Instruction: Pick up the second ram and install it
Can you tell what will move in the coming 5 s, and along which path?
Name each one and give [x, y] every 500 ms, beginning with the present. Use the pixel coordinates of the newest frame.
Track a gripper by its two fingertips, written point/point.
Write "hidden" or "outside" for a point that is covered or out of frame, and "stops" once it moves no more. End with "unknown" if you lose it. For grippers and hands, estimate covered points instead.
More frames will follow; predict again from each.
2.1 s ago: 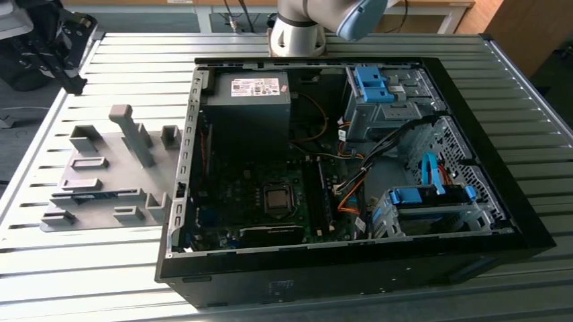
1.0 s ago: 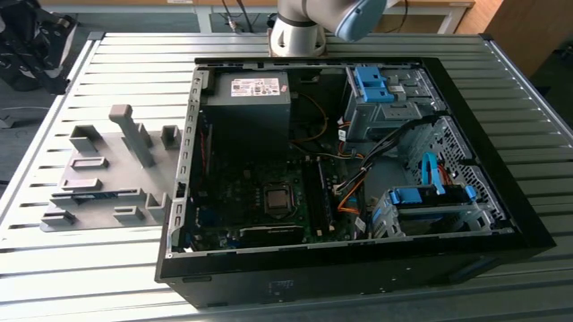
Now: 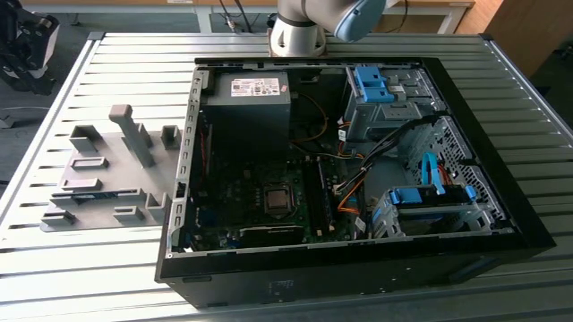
gripper: [49, 94]/[49, 94] [49, 94]/[49, 94] [49, 94]/[49, 94] [49, 95]/[48, 95] [49, 95]/[49, 95] [49, 96]/[49, 96] [49, 98]/[48, 98] [48, 101]/[48, 101] [50, 102]/[49, 103] stops

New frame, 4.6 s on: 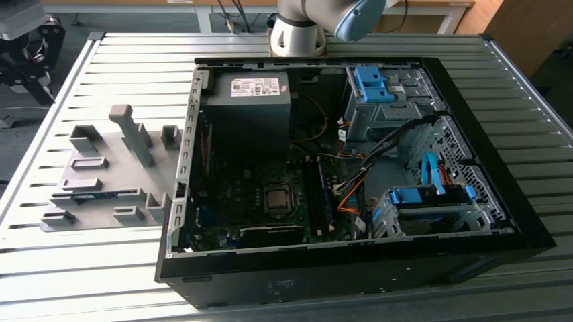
gripper: [51, 104]/[51, 105] [52, 106]/[52, 106] [54, 108]/[53, 108] [55, 109]/[54, 110] [55, 111]/[55, 111] [56, 112]/[56, 112] stops

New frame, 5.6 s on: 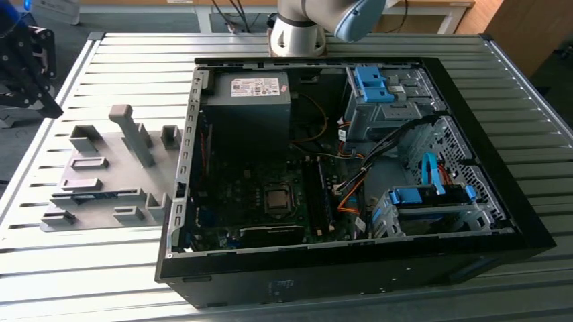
gripper: [56, 118]/[56, 119] [56, 118]/[53, 122] [58, 117]/[52, 124] [59, 117]/[52, 127] [59, 120]/[51, 131] [58, 125]/[51, 137] [60, 133]/[53, 145] [63, 136]/[54, 152] [64, 141]/[55, 157] stops

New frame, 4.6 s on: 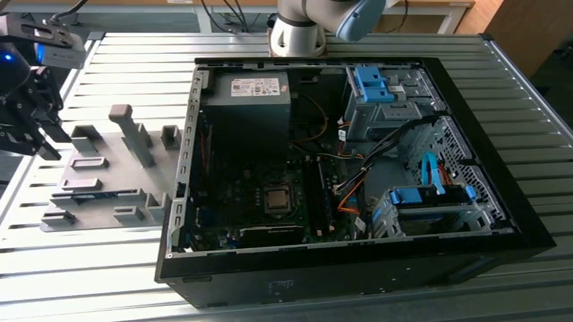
gripper: [65, 145]/[57, 161] [65, 145]/[57, 161] [66, 148]/[58, 165] [68, 155]/[60, 171] [69, 163]/[61, 179] [71, 166]/[63, 182] [72, 167]/[65, 183] [75, 170]/[68, 186] [78, 173]/[71, 189] [81, 176]/[74, 192] [83, 178]/[76, 194]

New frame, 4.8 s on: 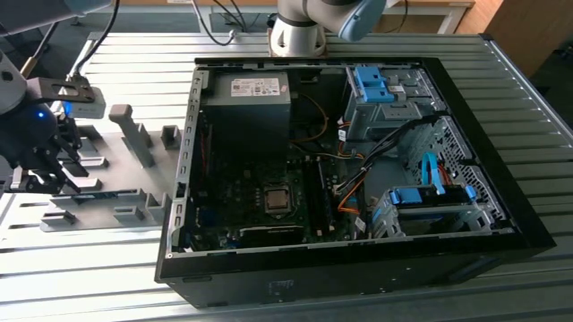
gripper: [83, 178]/[76, 194] [83, 178]/[76, 194] [86, 181]/[79, 196] [88, 183]/[82, 199] [89, 183]/[82, 199] [91, 185]/[84, 200] [93, 187]/[87, 203] [94, 190]/[88, 203] [94, 192]/[90, 202] stops

